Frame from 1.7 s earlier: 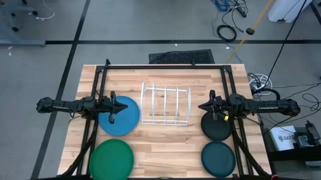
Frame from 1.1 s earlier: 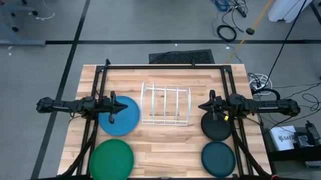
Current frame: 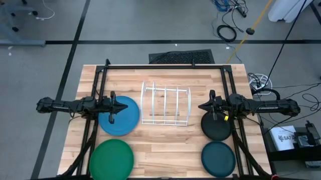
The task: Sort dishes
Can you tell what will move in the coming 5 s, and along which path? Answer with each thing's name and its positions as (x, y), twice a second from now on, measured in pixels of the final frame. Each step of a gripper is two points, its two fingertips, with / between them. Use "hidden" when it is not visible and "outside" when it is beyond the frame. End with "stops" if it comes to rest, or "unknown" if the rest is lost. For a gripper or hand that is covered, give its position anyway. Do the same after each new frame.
robot's left gripper: (128, 106)/(128, 107) (127, 102)/(127, 103) (127, 101)/(127, 101) (126, 96)/(127, 100) (126, 96)/(127, 103) (125, 94)/(126, 100) (122, 93)/(122, 98) (122, 95)/(122, 100) (125, 96)/(125, 100) (124, 98)/(124, 101) (121, 100)/(121, 100)

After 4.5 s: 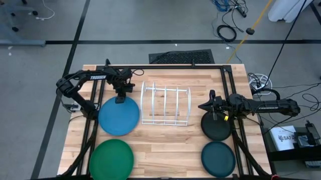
light blue plate: (119, 116) (121, 118) (120, 106) (117, 91) (124, 71) (134, 51) (147, 45) (166, 60) (184, 75) (191, 111) (187, 120)
robot's left gripper: (124, 98)/(124, 101) (121, 100)/(121, 100) (119, 87)/(119, 87) (111, 71)/(111, 72) (99, 55)/(99, 56) (99, 44)/(99, 44) (132, 34)/(133, 35) (148, 50)/(148, 50) (155, 73)/(156, 73) (158, 105)/(158, 105) (155, 117)/(156, 117)

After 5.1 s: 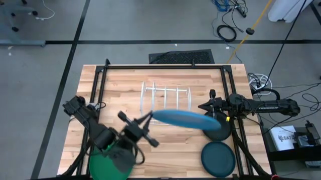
light blue plate: (186, 120) (174, 87) (172, 79) (173, 81) (175, 82) (176, 84) (179, 86) (182, 88) (181, 92) (175, 100) (168, 101)
robot's left gripper: (153, 111)/(153, 111) (142, 86)/(143, 86) (141, 78)/(142, 78) (143, 82)/(143, 82) (144, 84)/(144, 84) (144, 84)/(144, 84) (143, 83)/(147, 85) (148, 85)/(157, 92) (150, 90)/(159, 100) (143, 85)/(153, 95) (131, 74)/(135, 78)
robot's right gripper: (198, 107)/(198, 107) (198, 107)/(198, 107) (200, 103)/(200, 103) (211, 87)/(211, 84) (200, 87)/(201, 76) (194, 83)/(194, 80) (198, 79)/(198, 79) (202, 80)/(202, 80) (200, 83)/(200, 83) (183, 91)/(183, 91) (172, 96)/(172, 96)

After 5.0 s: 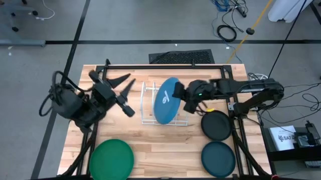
light blue plate: (168, 101) (164, 103) (162, 99) stops
robot's left gripper: (131, 74)/(135, 78) (120, 68)/(121, 69) (120, 72)/(120, 72) (122, 73)/(122, 73) (123, 74)/(123, 74) (125, 79)/(126, 79) (136, 106)/(137, 109) (123, 120)/(123, 126) (123, 131)/(122, 137) (120, 136)/(119, 141) (119, 137)/(119, 142)
robot's right gripper: (172, 96)/(172, 96) (165, 100)/(165, 100) (163, 97)/(163, 97) (165, 96)/(161, 95) (169, 98)/(163, 97) (177, 98)/(173, 95) (184, 101)/(180, 97) (193, 102)/(190, 97) (196, 102)/(194, 96) stops

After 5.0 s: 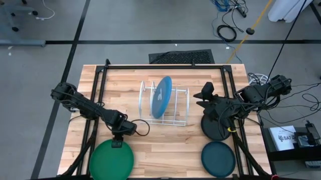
green plate: (111, 161) (112, 161) (112, 161) (115, 163) (116, 154) (133, 123) (144, 102) (148, 94) (150, 93) (154, 91) (157, 92)
robot's left gripper: (119, 137)/(119, 142) (120, 139)/(119, 144) (120, 141)/(119, 145) (117, 143)/(117, 143) (114, 132)/(114, 132) (121, 104)/(121, 105) (125, 86)/(125, 87) (127, 84)/(127, 85) (129, 85)/(129, 85) (131, 85)/(133, 88) (138, 95)/(141, 102)
robot's right gripper: (196, 102)/(194, 96) (196, 102)/(194, 96) (196, 102)/(194, 95) (195, 102)/(193, 95) (194, 102)/(192, 96) (190, 102)/(190, 94) (182, 98)/(184, 87) (172, 101)/(174, 88) (166, 96)/(167, 87) (170, 82)/(171, 82) (175, 75)/(175, 75)

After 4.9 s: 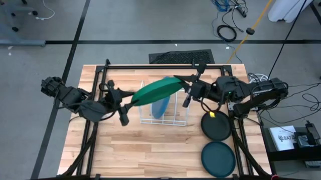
light blue plate: (161, 97) (161, 97) (161, 97) (161, 97) (161, 97) (164, 101) (165, 102) stops
green plate: (157, 91) (157, 92) (159, 86) (160, 90) (156, 93) (155, 95) (152, 102) (151, 102) (153, 97) stops
robot's left gripper: (137, 92)/(140, 99) (137, 99)/(139, 107) (131, 86)/(135, 94) (124, 82)/(130, 89) (126, 87)/(131, 94) (126, 87)/(131, 94) (127, 89)/(132, 96) (127, 89)/(132, 97) (128, 90)/(132, 97) (131, 92)/(136, 99) (145, 96)/(149, 103)
robot's right gripper: (174, 77)/(174, 77) (175, 75)/(175, 75) (177, 69)/(177, 69) (170, 84)/(170, 84) (158, 86)/(158, 86) (153, 94)/(153, 94) (150, 97)/(149, 96) (151, 98)/(148, 95) (156, 88)/(153, 85) (170, 92)/(169, 86) (190, 102)/(188, 94)

